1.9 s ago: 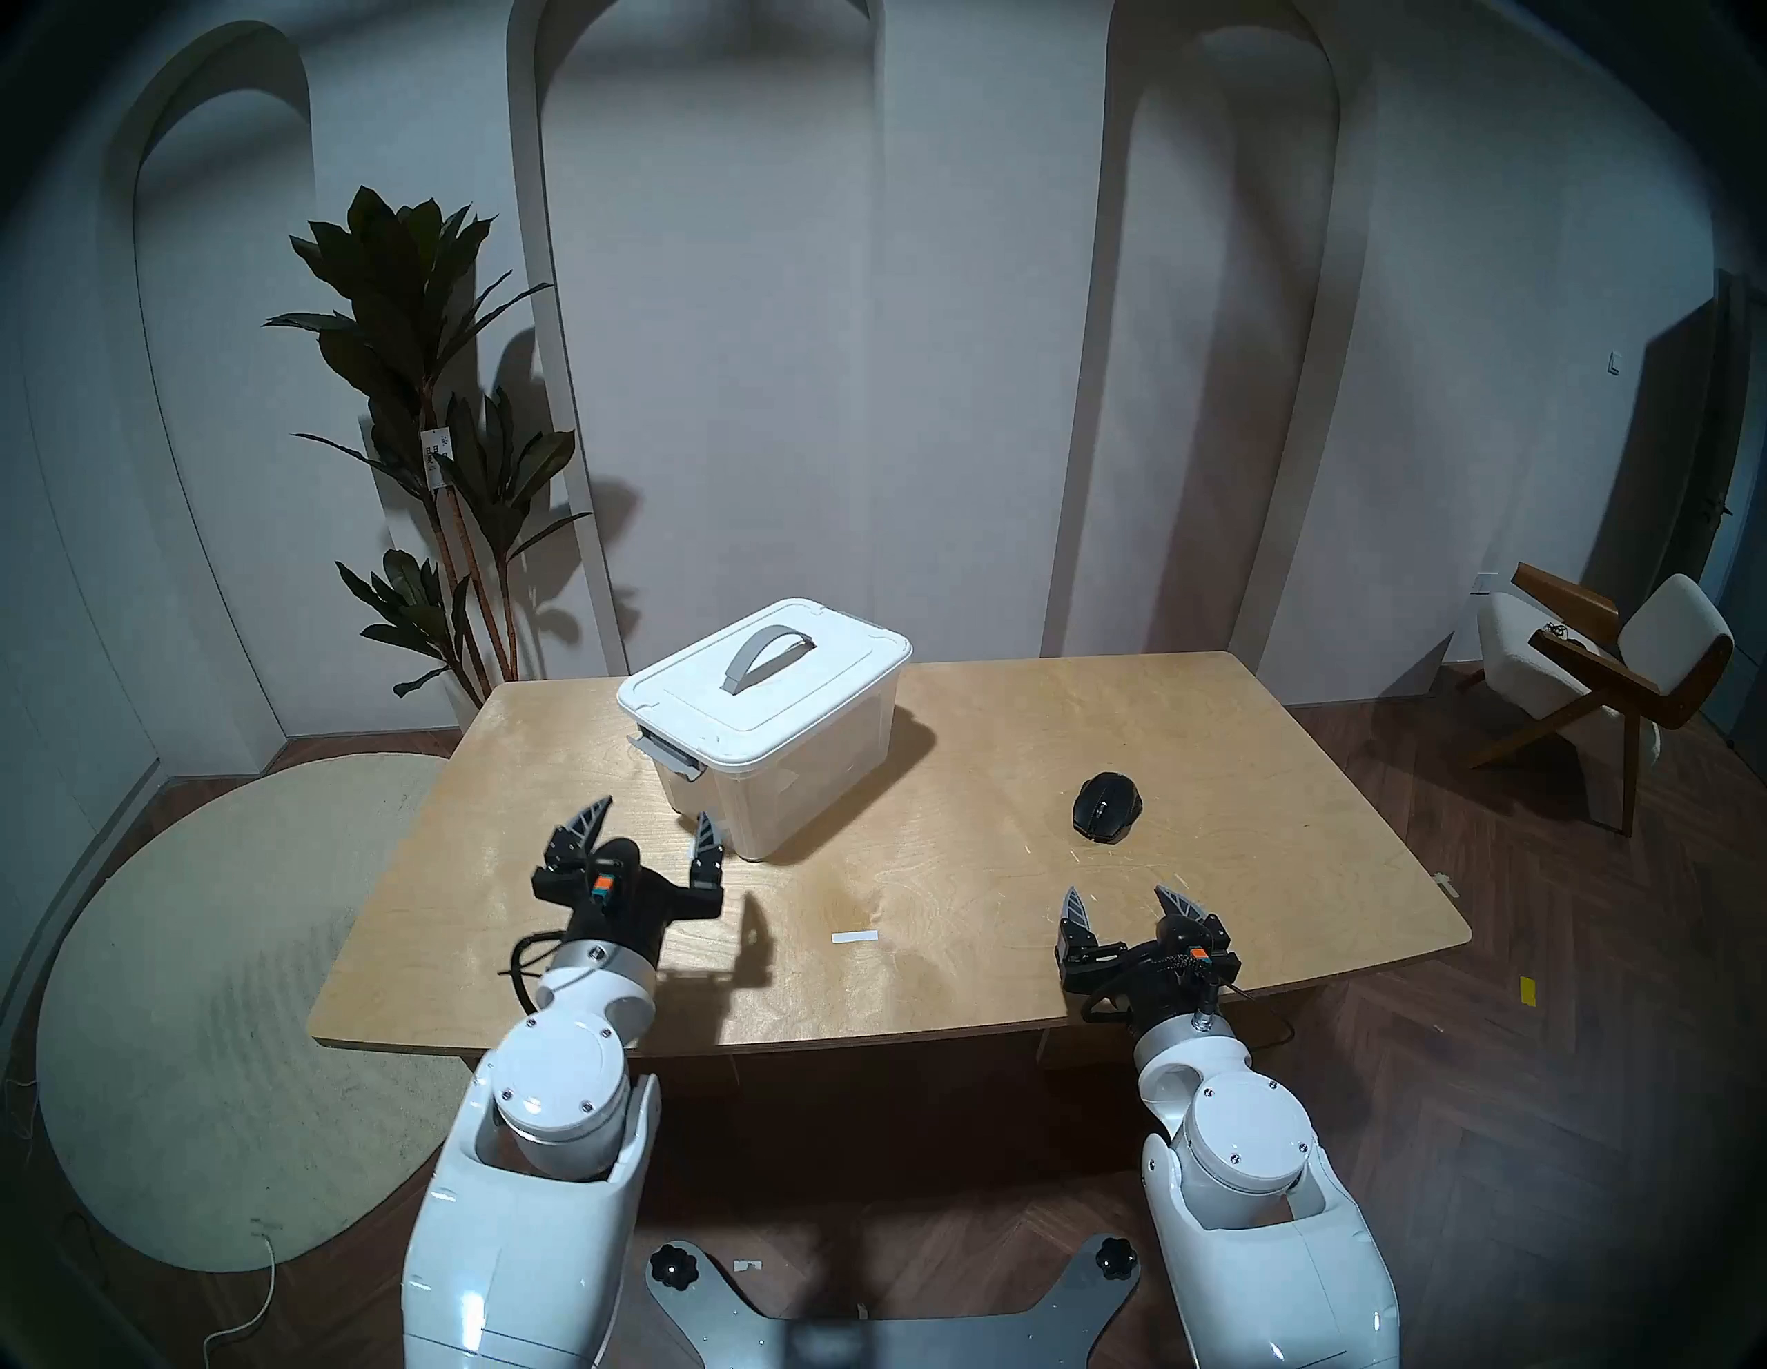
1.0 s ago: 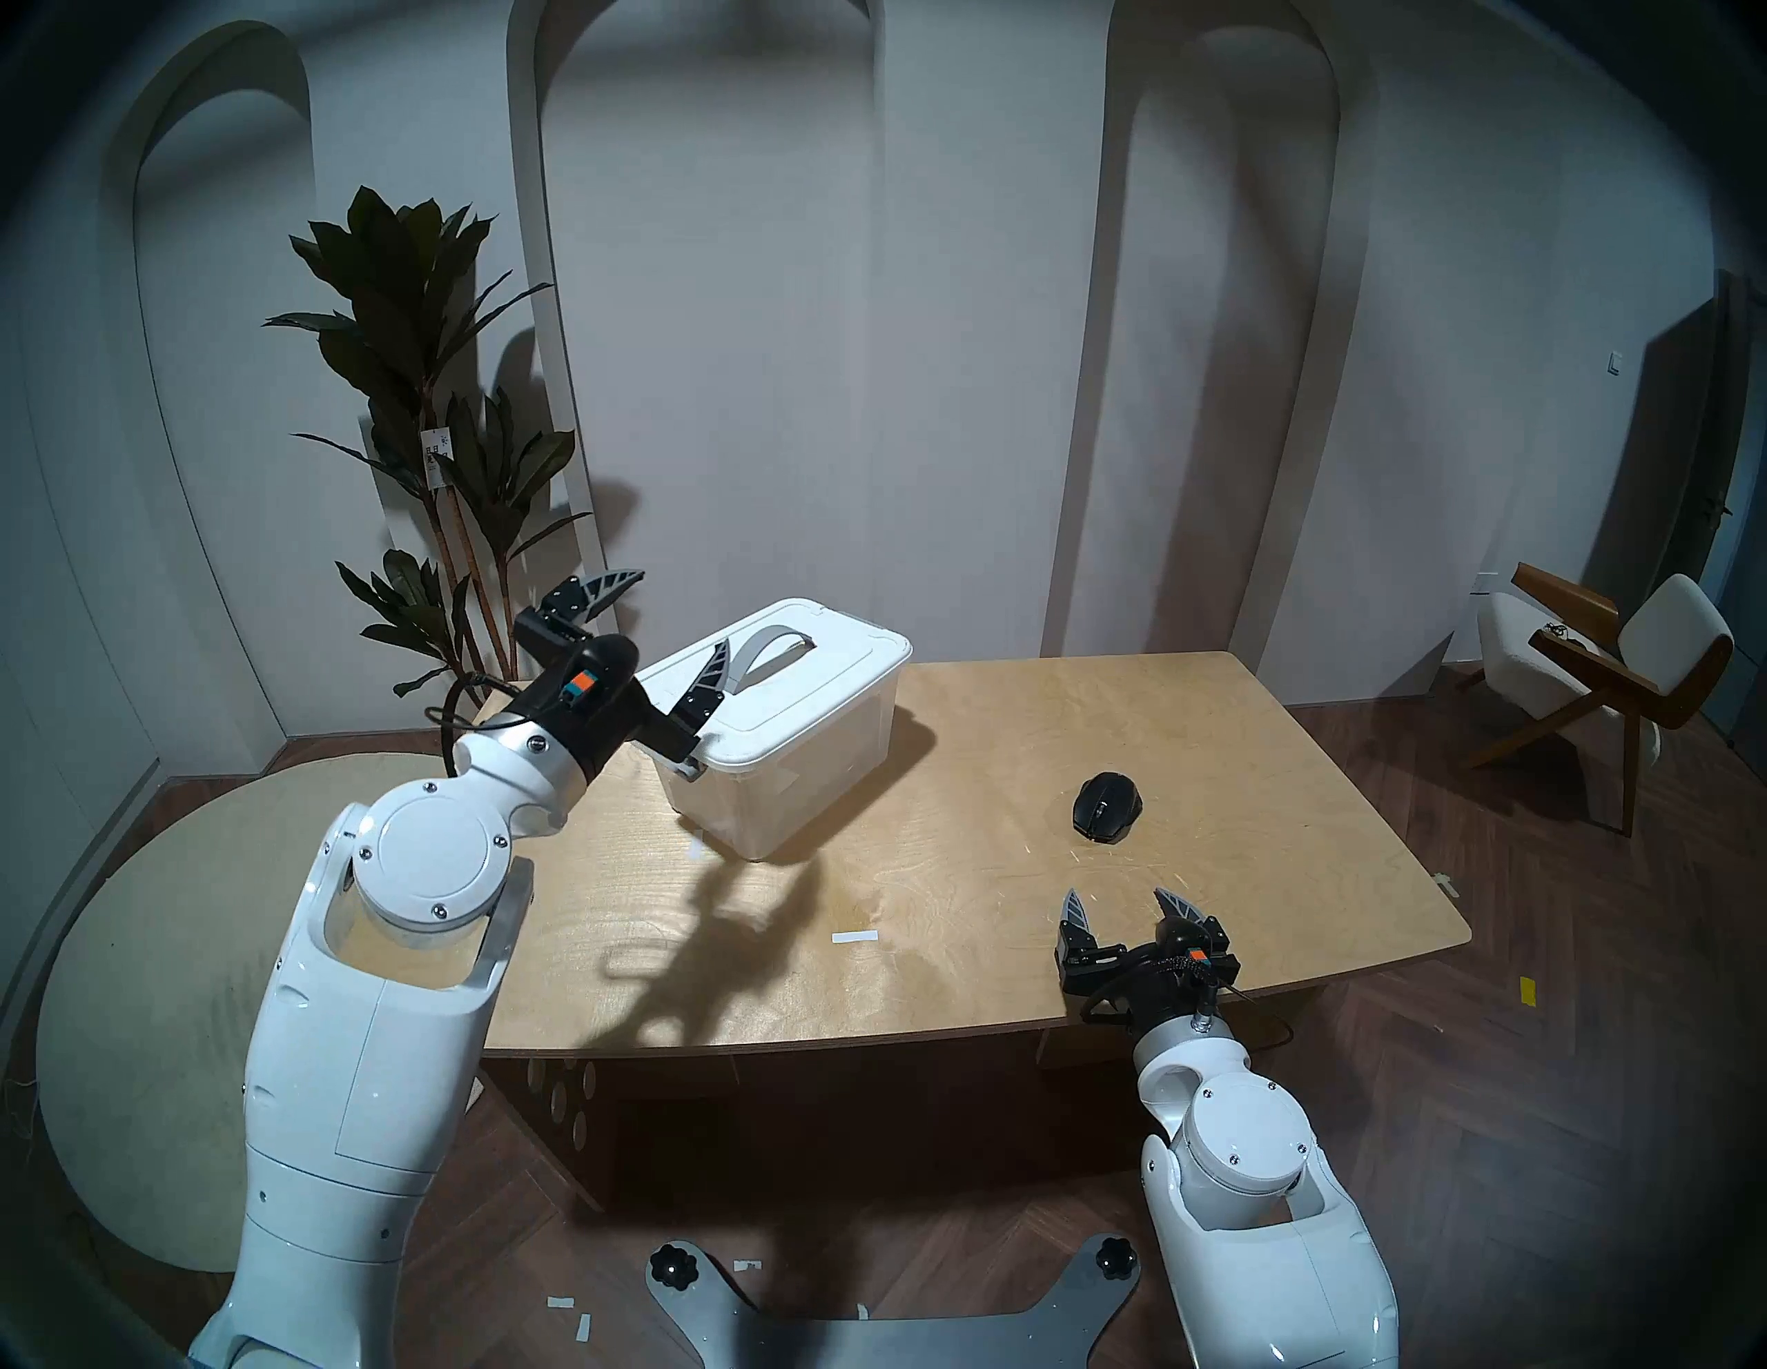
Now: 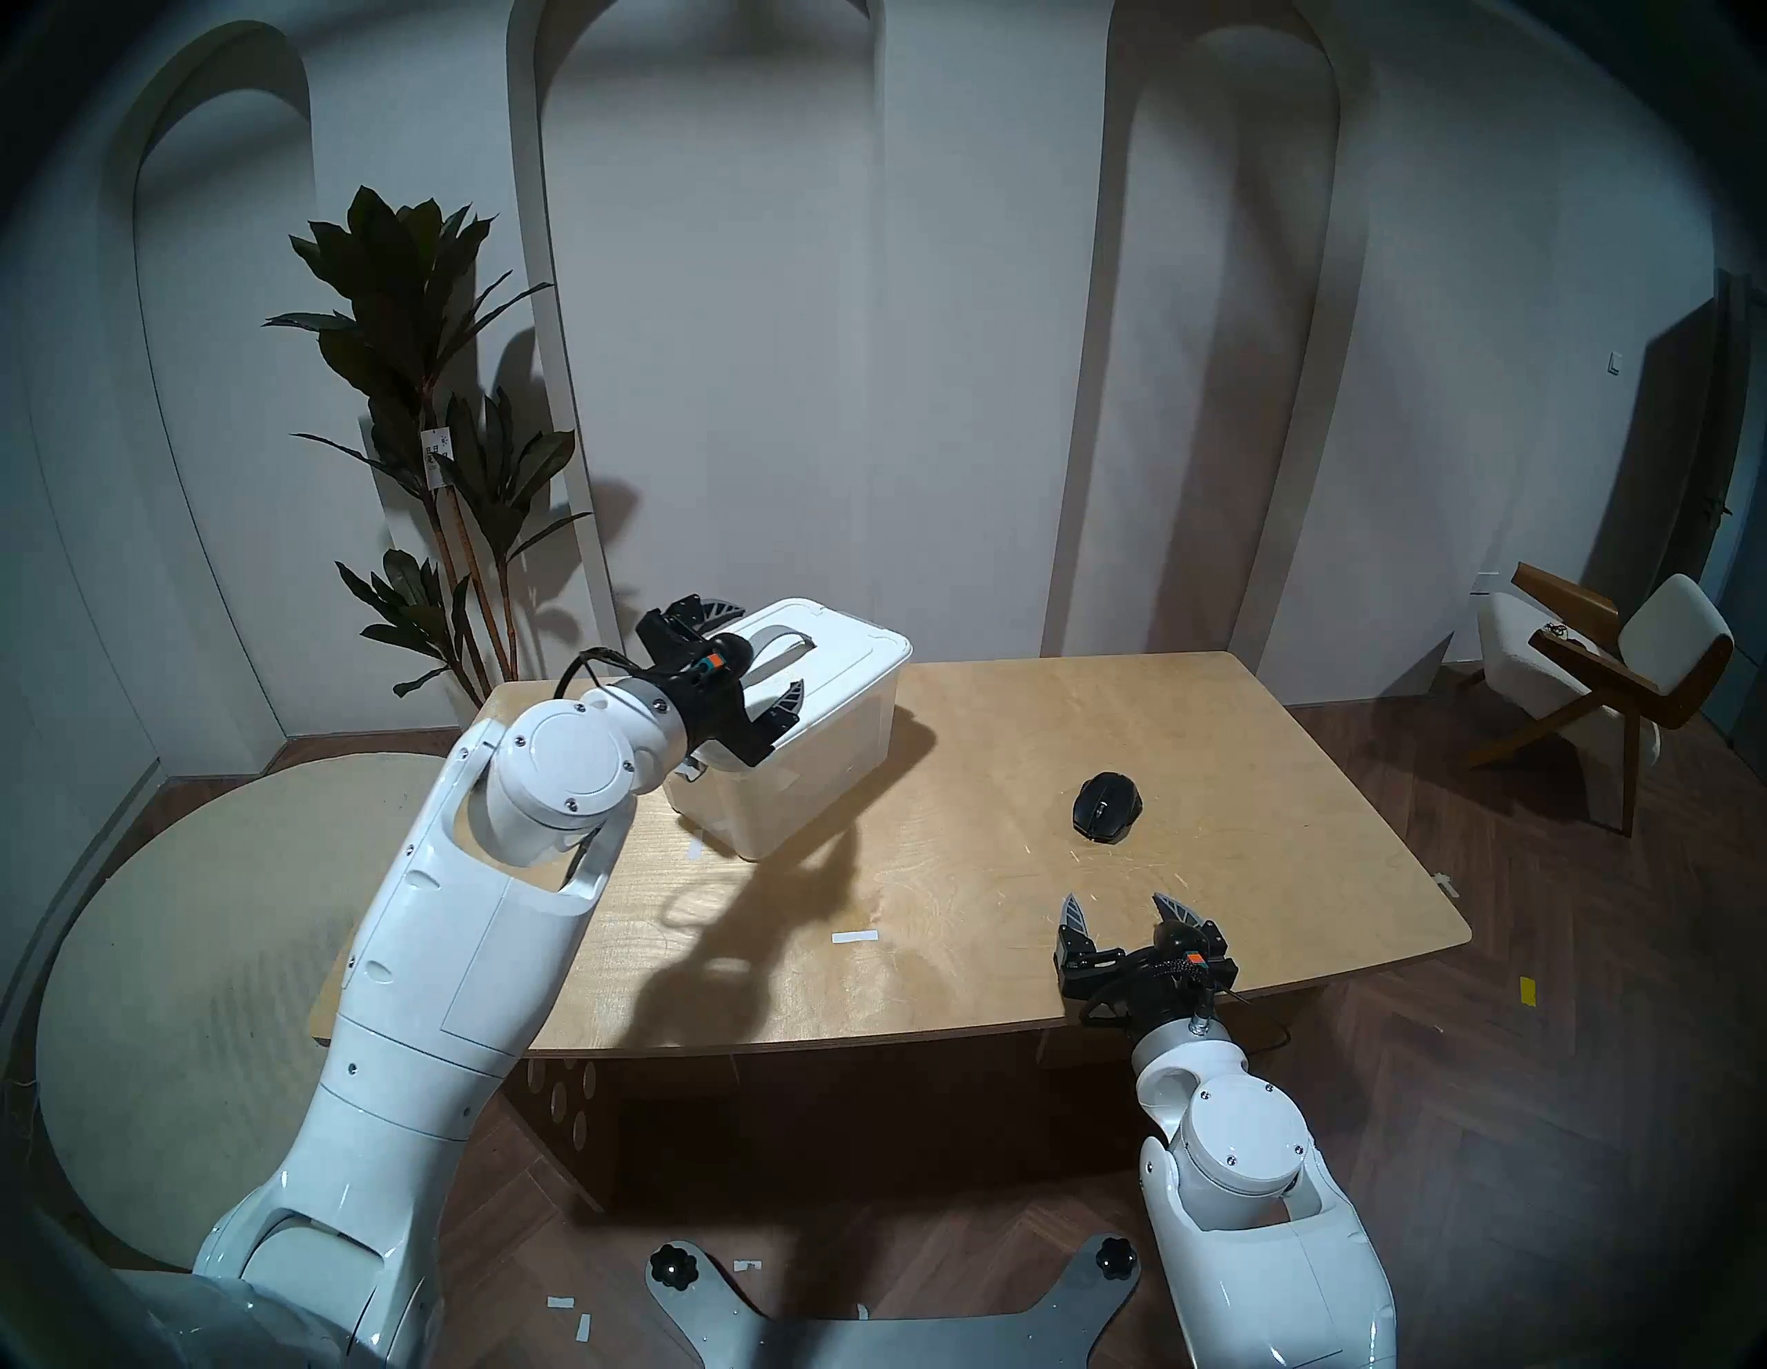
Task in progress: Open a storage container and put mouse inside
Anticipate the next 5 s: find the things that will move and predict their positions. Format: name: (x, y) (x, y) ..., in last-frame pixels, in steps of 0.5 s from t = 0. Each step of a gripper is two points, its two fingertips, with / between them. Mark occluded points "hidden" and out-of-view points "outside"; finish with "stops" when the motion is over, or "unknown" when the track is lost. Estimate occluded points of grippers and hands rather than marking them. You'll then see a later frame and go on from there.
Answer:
white lid with gray handle: (765, 679) (765, 679) (761, 676) (759, 675) (767, 656) (787, 606) (785, 576) (695, 628) (605, 679) (537, 741) (563, 779)
clear plastic storage container: (773, 737) (773, 737) (768, 734) (765, 731) (774, 728) (798, 719) (817, 712) stops
robot's left gripper: (743, 615)/(797, 681) (778, 624)/(829, 685) (765, 618)/(817, 672) (756, 610)/(809, 658) (745, 604)/(799, 648) (786, 593)/(791, 597) (763, 501)/(766, 503) (555, 434)/(556, 436) (475, 588)/(477, 589) (515, 711)/(517, 712) (526, 744)/(528, 745)

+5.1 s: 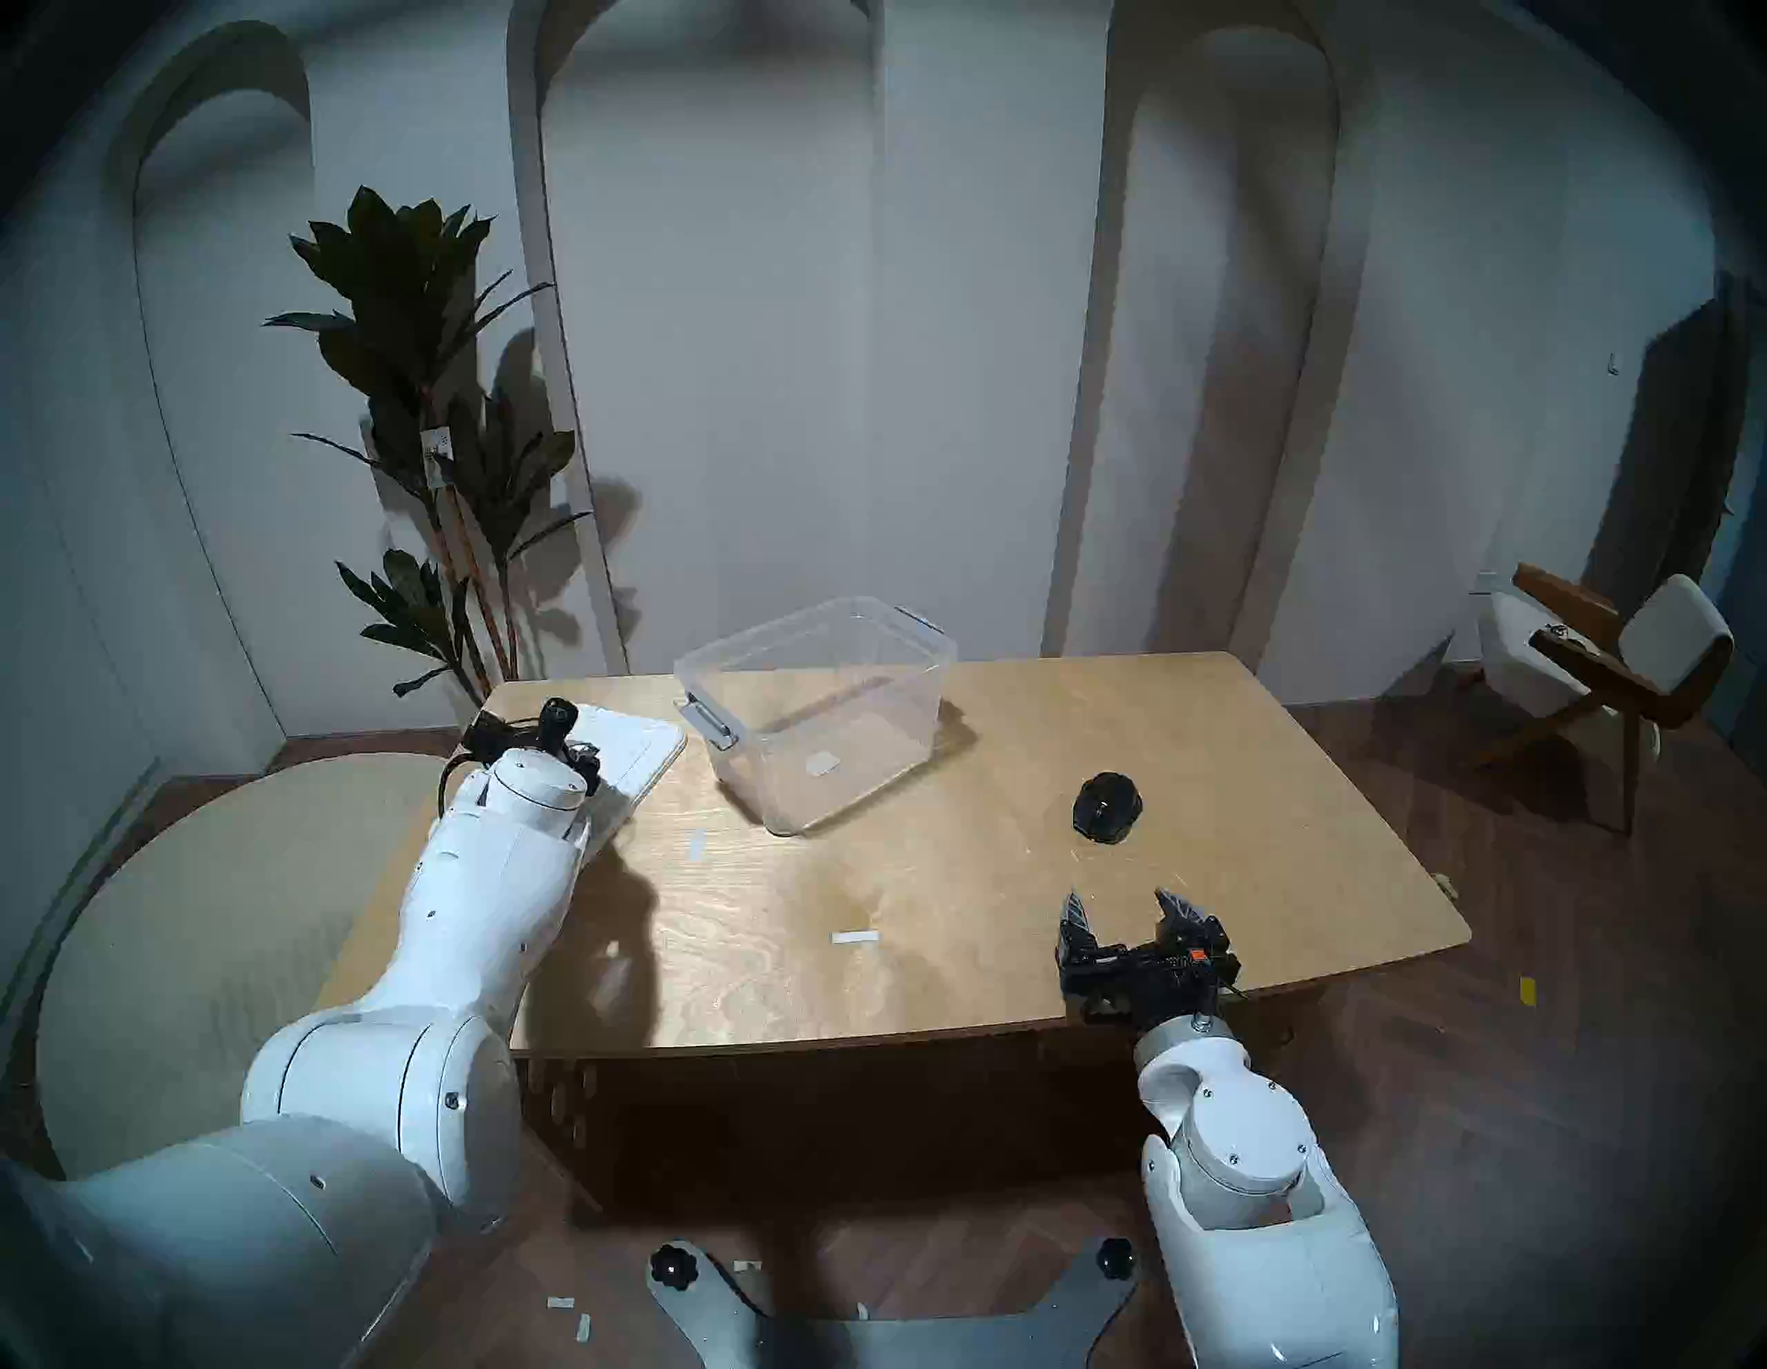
robot's left gripper: (509, 727)/(559, 749) (483, 713)/(553, 727) (497, 660)/(571, 669) (520, 646)/(595, 663) (522, 662)/(599, 678) (528, 679)/(605, 698) stops
robot's right gripper: (1151, 880)/(1073, 879) (1151, 880)/(1073, 879) (1151, 880)/(1073, 880) (1151, 880)/(1073, 880) (1151, 880)/(1073, 879) (1152, 880)/(1074, 878) (1138, 854)/(1059, 853) (1136, 852)/(1060, 841) (1115, 850)/(1043, 826) (1092, 835)/(1026, 803) (1112, 848)/(1051, 810)

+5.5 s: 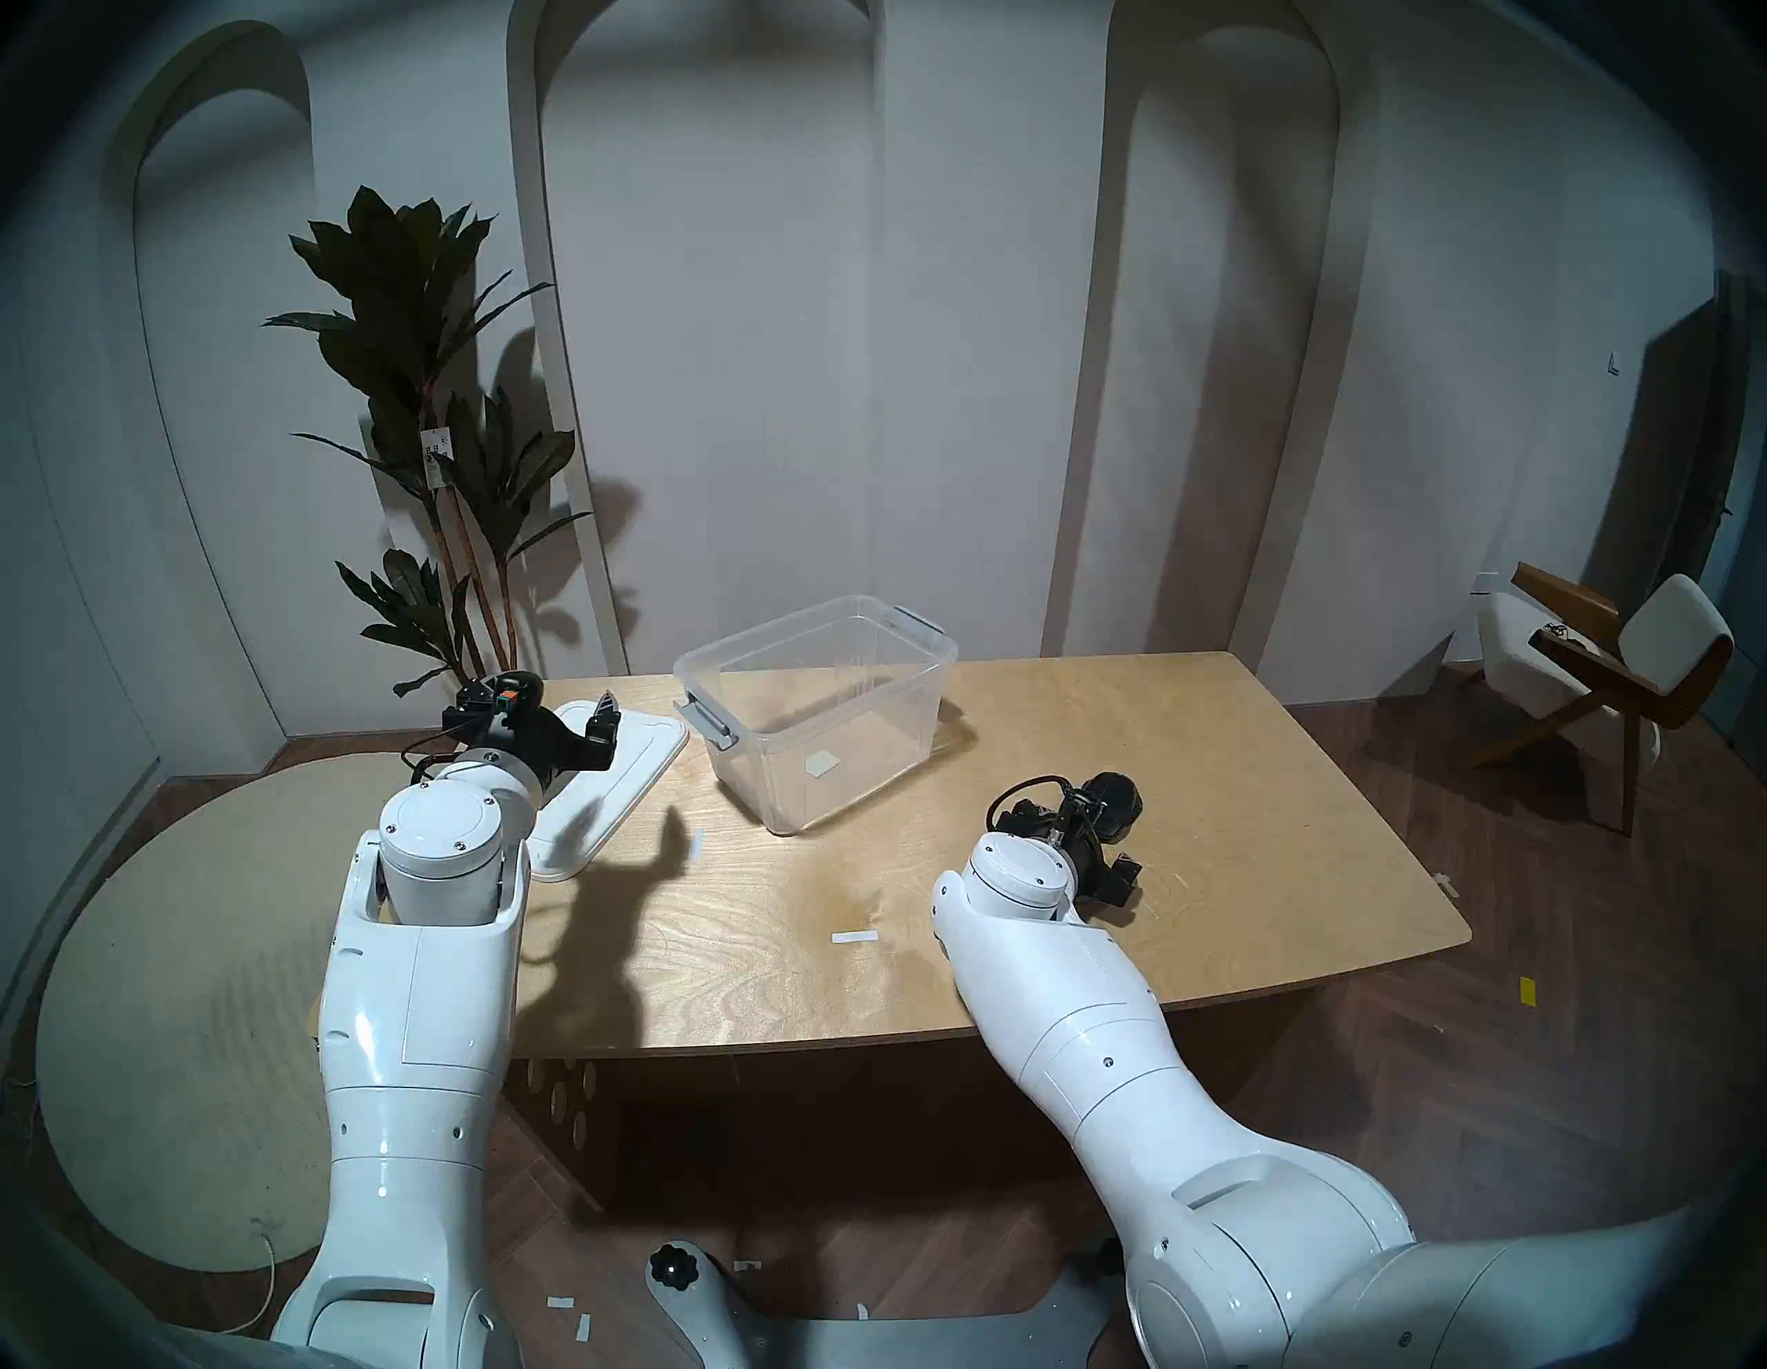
black computer mouse: (1107, 806) (1107, 806) (1108, 806) (1109, 788) (1106, 744) (1107, 690) (1066, 611) (977, 560) hidden (842, 745) (848, 756)
robot's right gripper: (1097, 836)/(1037, 800) (1100, 819)/(1040, 787) (1107, 815)/(1047, 783) (1120, 808)/(1061, 776) (1094, 779)/(1060, 765) (1108, 682)/(1073, 665) (1079, 602)/(1042, 583) (971, 544)/(932, 525) (899, 589)/(863, 570) (877, 606)/(810, 581) (885, 549)/(808, 555)

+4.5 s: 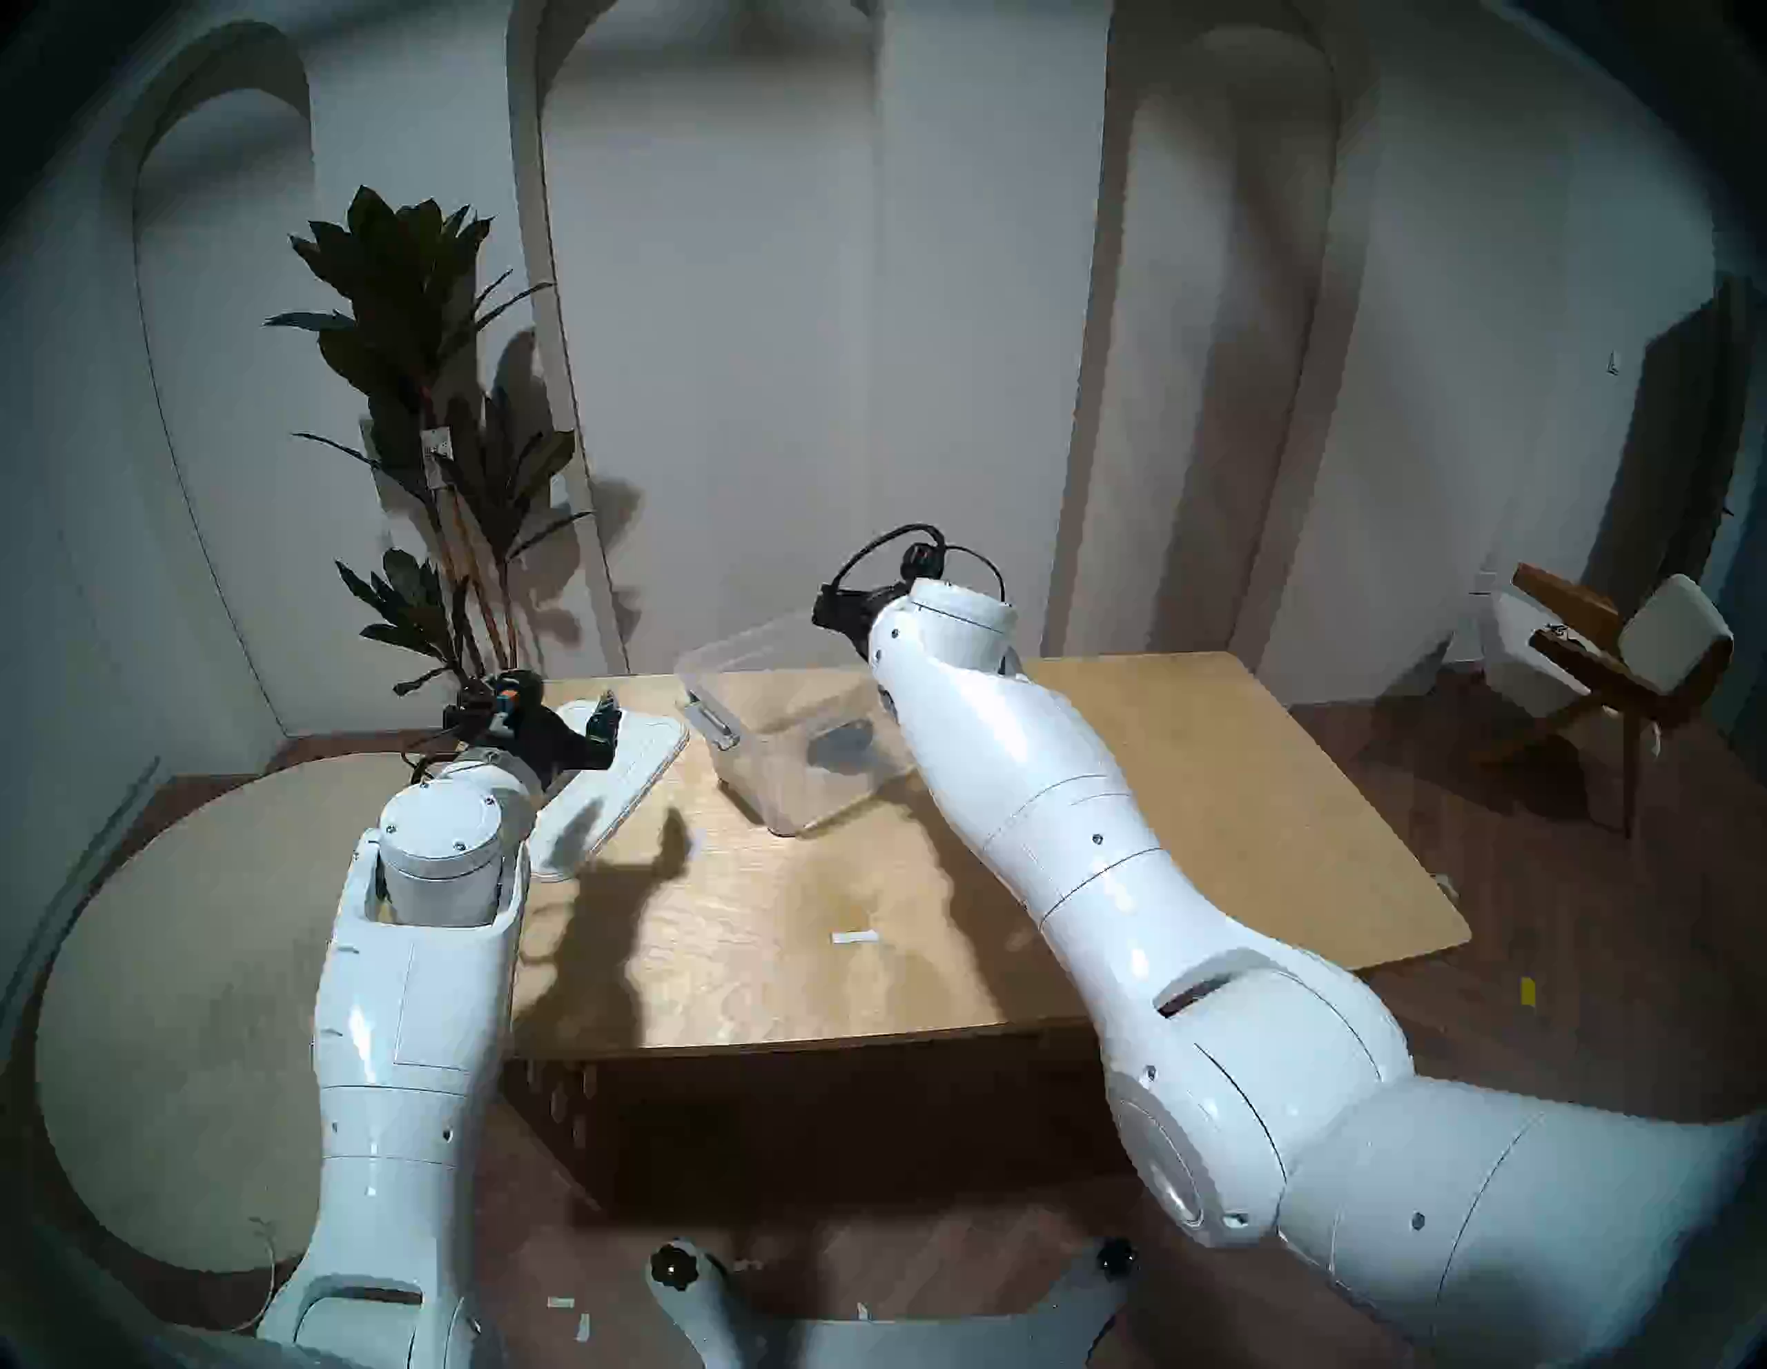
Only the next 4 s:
robot's right gripper: (877, 606)/(810, 581) (885, 549)/(808, 555) (959, 505)/(876, 520) (1039, 493)/(950, 504) (1081, 521)/(990, 528) (1112, 576)/(1026, 578) (1106, 598)/(1024, 606) (1097, 589)/(1016, 598) (1097, 581)/(1016, 591)

